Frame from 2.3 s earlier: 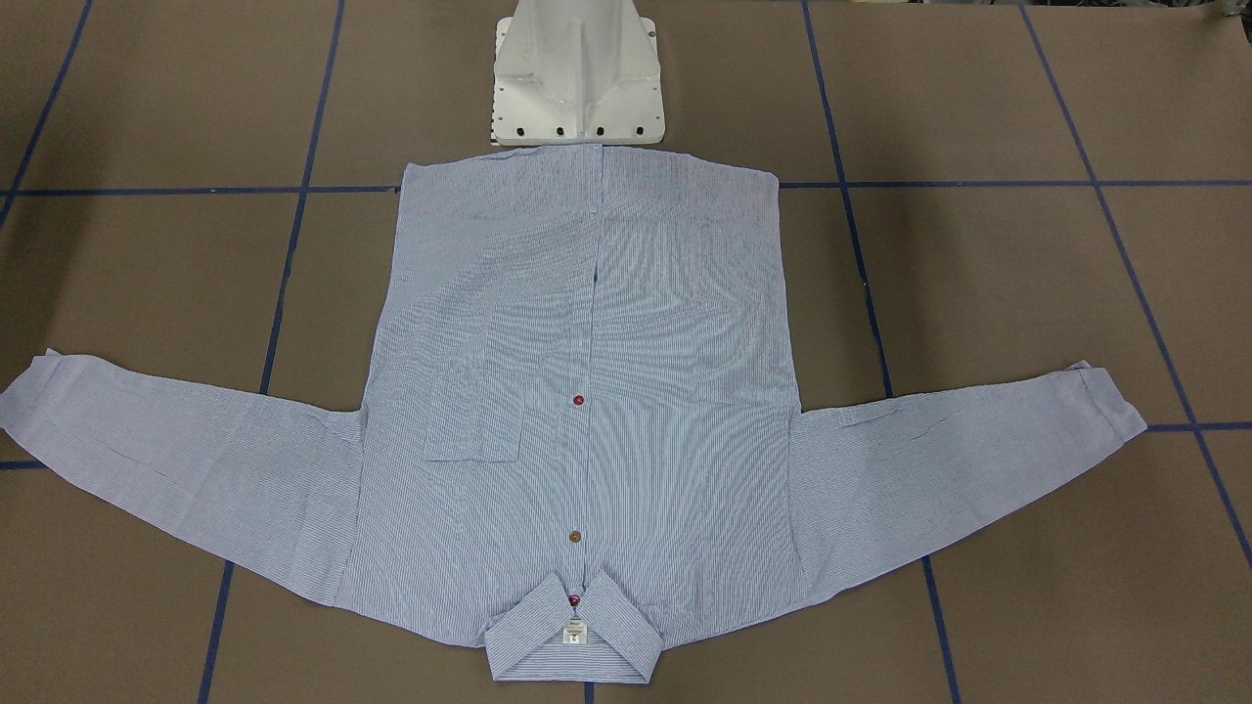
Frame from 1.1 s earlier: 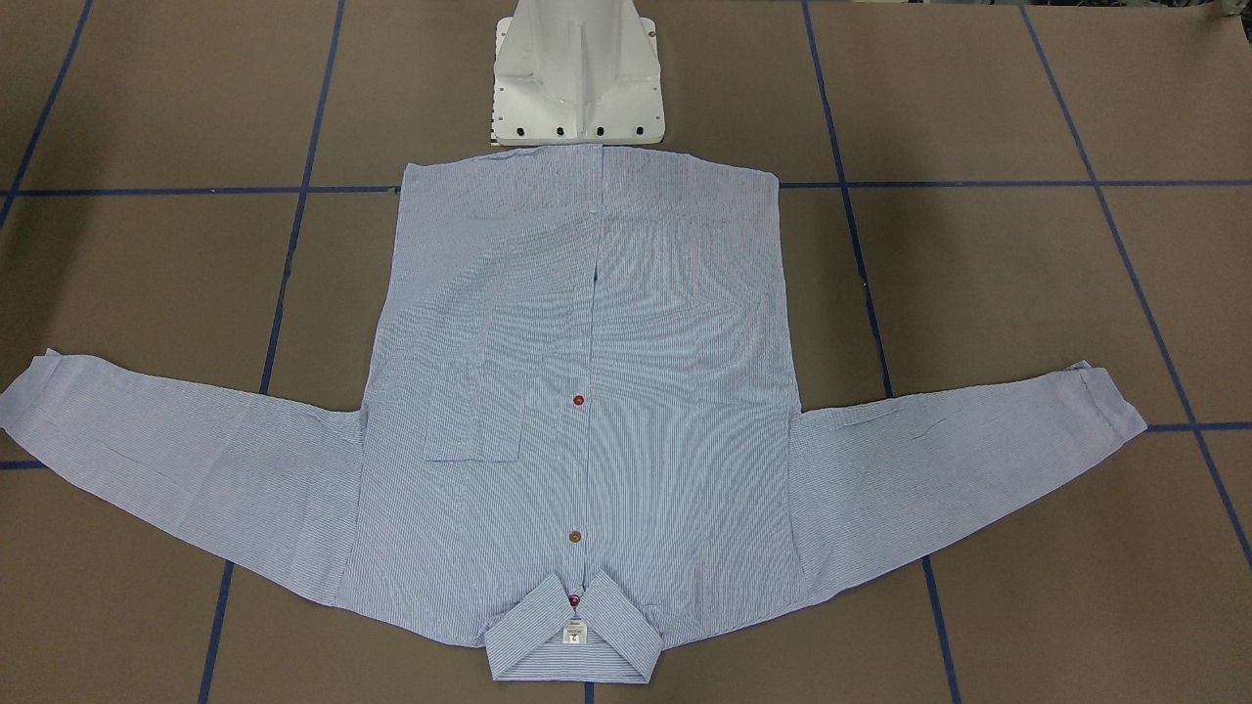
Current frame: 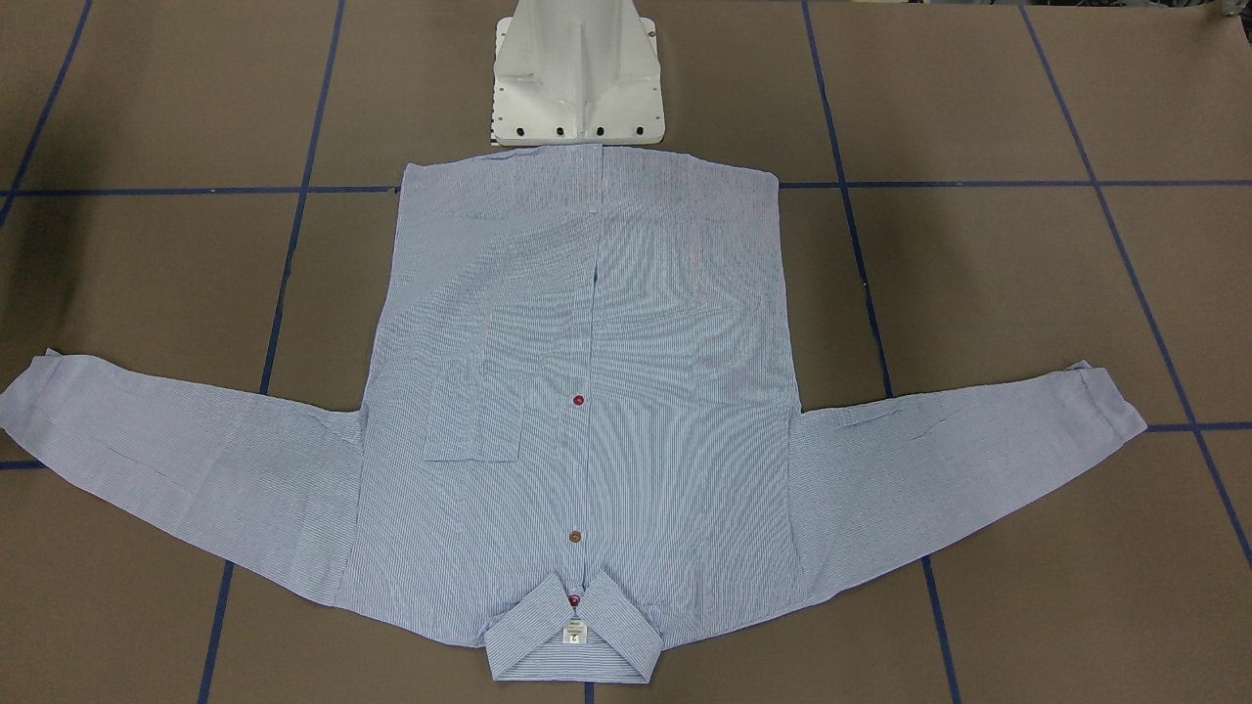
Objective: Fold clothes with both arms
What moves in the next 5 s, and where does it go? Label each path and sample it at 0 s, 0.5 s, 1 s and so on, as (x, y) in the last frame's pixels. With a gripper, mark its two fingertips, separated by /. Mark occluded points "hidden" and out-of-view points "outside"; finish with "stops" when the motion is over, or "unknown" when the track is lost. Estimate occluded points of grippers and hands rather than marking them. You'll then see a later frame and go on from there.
robot's right gripper: outside (13, 348)/outside (45, 358)/outside (57, 367)/outside (56, 363)/(2, 368) (52, 364)/(13, 366) (56, 364)/(20, 366) (56, 362)/(25, 365) (47, 363)/(33, 364) (42, 361)/(38, 362) (43, 356)/(42, 357)

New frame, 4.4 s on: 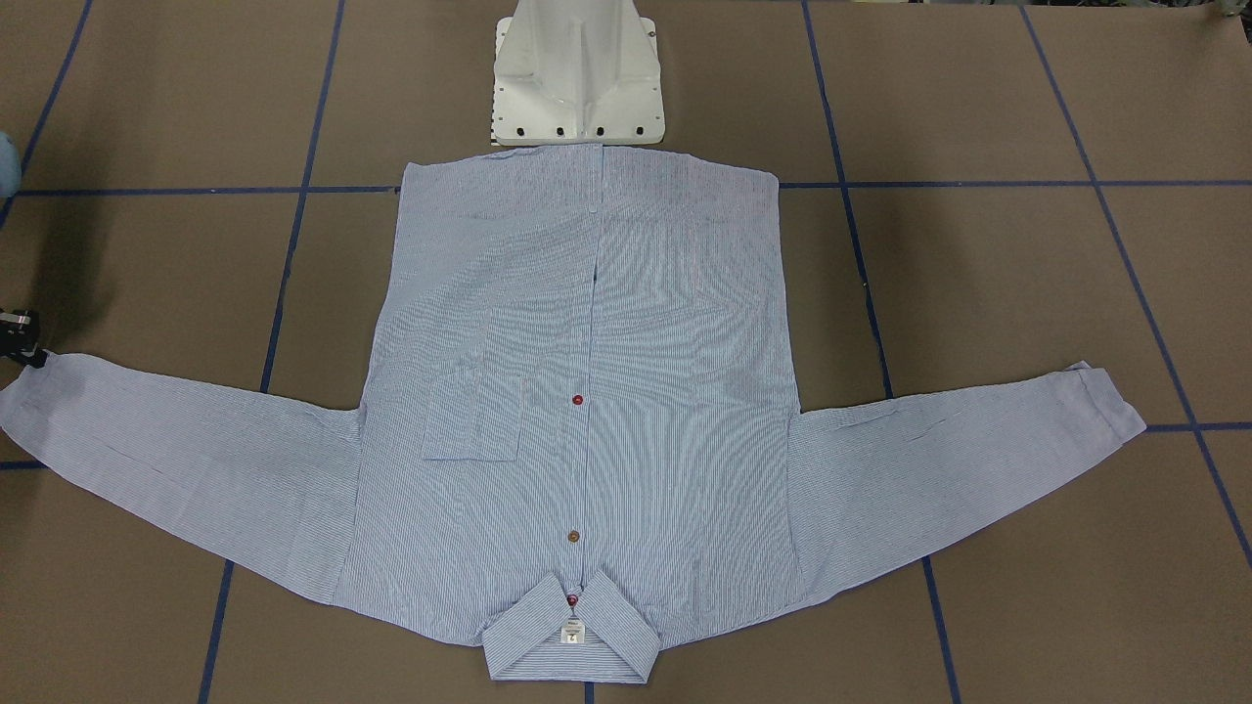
light blue striped shirt: (577, 417) (578, 417) (579, 417) (590, 417) (611, 417) (626, 417) (630, 417) stops
robot's right gripper: (43, 361)/(37, 362) (42, 360)/(40, 360) (57, 342)/(56, 343) (151, 333)/(149, 333) (352, 338)/(350, 339) (492, 374)/(491, 374) (557, 397)/(555, 397) (596, 410)/(595, 411) (622, 399)/(620, 399) (648, 378)/(647, 379) (664, 359)/(662, 360)

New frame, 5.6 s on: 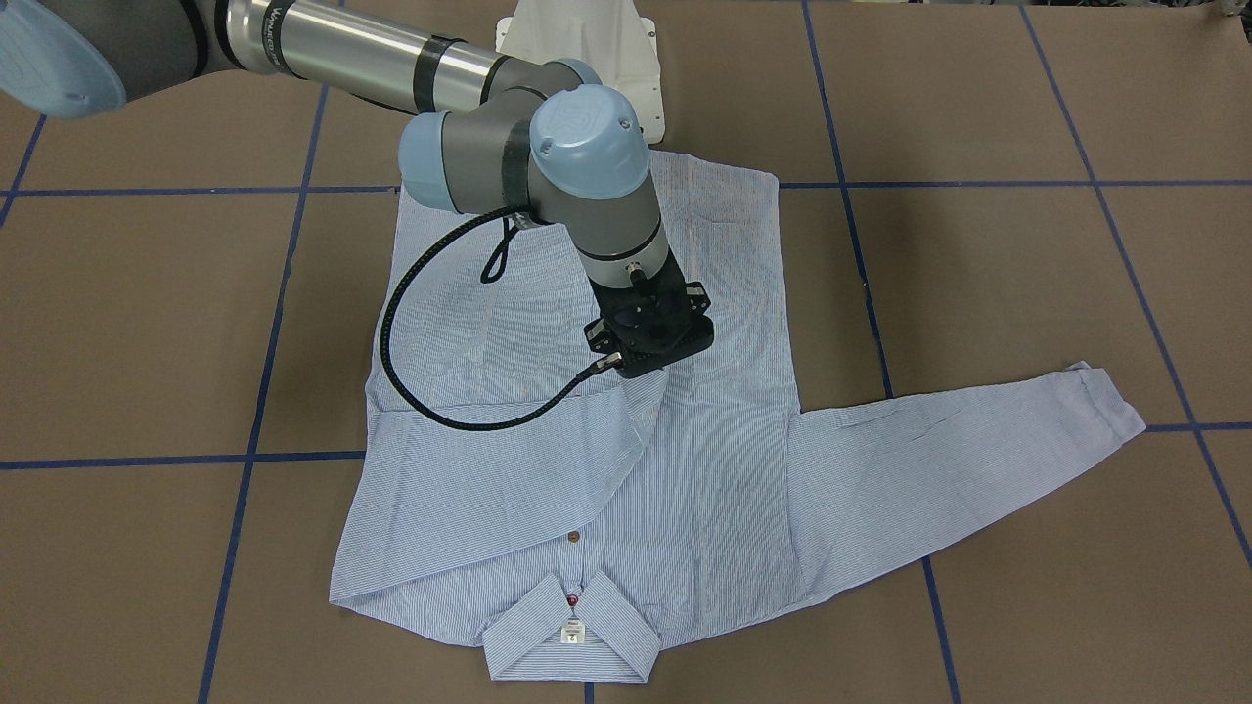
robot's left gripper: outside outside outside outside outside/(1239, 309) (1216, 349)/(1153, 349) (1149, 369)/(1097, 376) (1129, 382)/(1091, 389) (1122, 388)/(1096, 393) (1119, 393)/(1100, 397) (1114, 394)/(1102, 397)
robot's right gripper: (659, 360)/(658, 360) (655, 379)/(654, 380) (711, 369)/(698, 375) (769, 334)/(704, 366) (745, 303)/(669, 332) (624, 274)/(540, 296) (494, 257)/(402, 271) (452, 251)/(358, 266) stops

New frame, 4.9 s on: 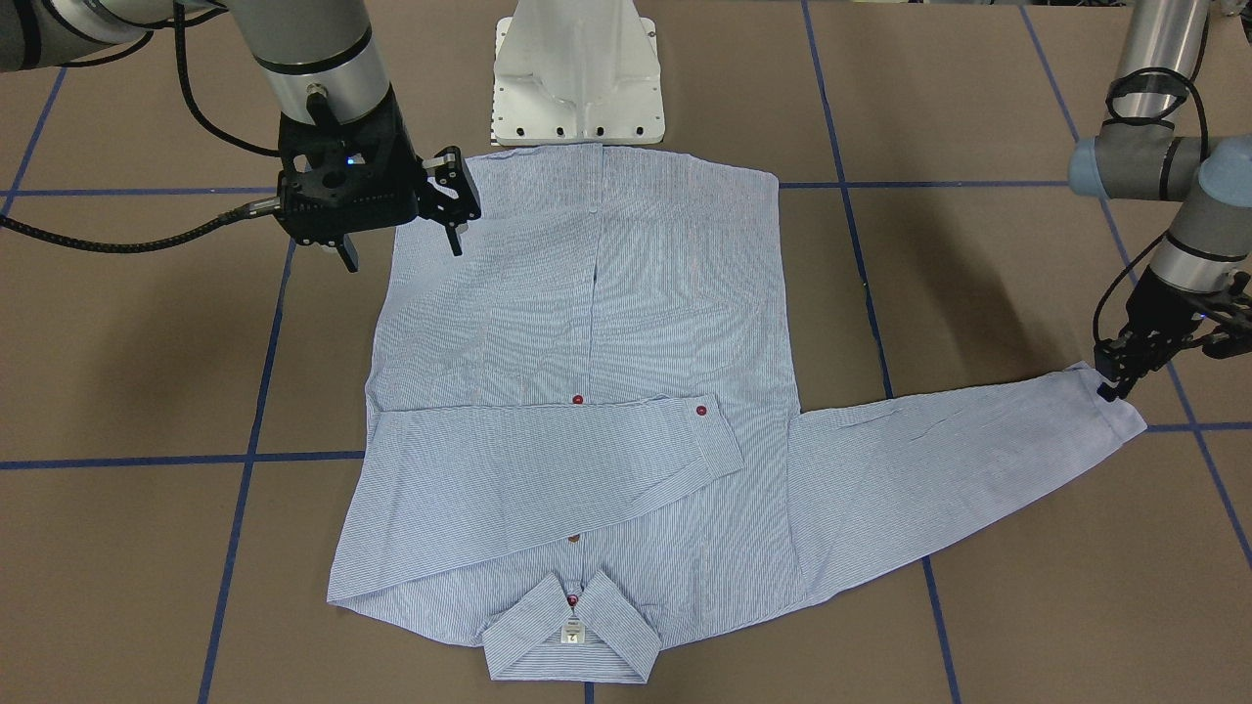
light blue striped shirt: (642, 413) (642, 413) (640, 413) (628, 412) (608, 410) (593, 407) (582, 405) stops
robot's left gripper: (1115, 394)/(1102, 397) (1107, 394)/(1107, 394) (1090, 388)/(1089, 388) (1010, 399)/(1009, 399) (855, 400)/(855, 400) (675, 415)/(674, 415) (574, 383)/(573, 383) (541, 366)/(540, 366) (502, 376)/(502, 376) (465, 349)/(461, 350) (485, 333)/(423, 348)
robot's right gripper: (455, 250)/(362, 266) (455, 252)/(362, 267) (454, 251)/(361, 266) (421, 253)/(329, 266) (318, 259)/(223, 268) (227, 263)/(130, 275) (197, 267)/(98, 280) (196, 268)/(98, 281) (198, 268)/(101, 281) (209, 266)/(113, 279) (213, 266)/(117, 279)

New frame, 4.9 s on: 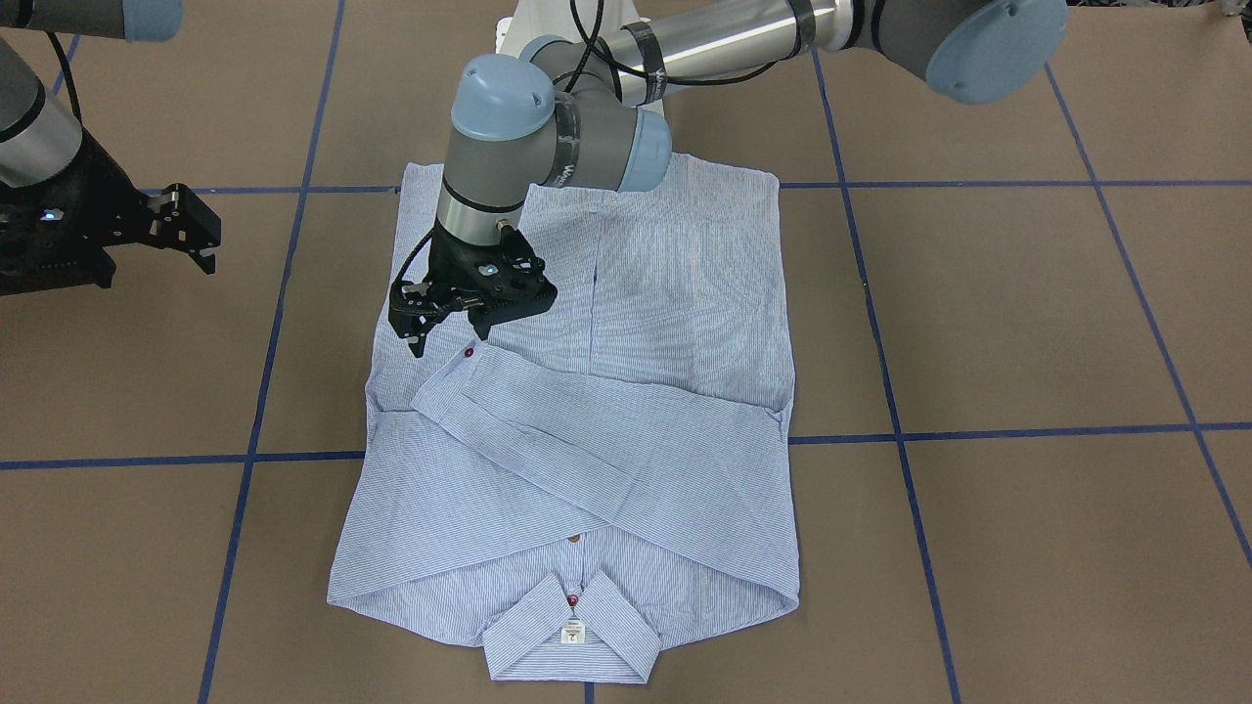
robot's left gripper: (477, 337)/(425, 350) (549, 302)/(481, 313) (639, 277)/(572, 282) (716, 260)/(648, 260) (744, 260)/(678, 261) (743, 257)/(676, 258) stops
robot's right gripper: (211, 266)/(116, 280) (260, 265)/(171, 277) (339, 252)/(260, 262) (410, 230)/(338, 235) (459, 191)/(395, 191) (437, 183)/(375, 182) (440, 177)/(380, 176) (440, 181)/(381, 179) (437, 182)/(384, 180) stops

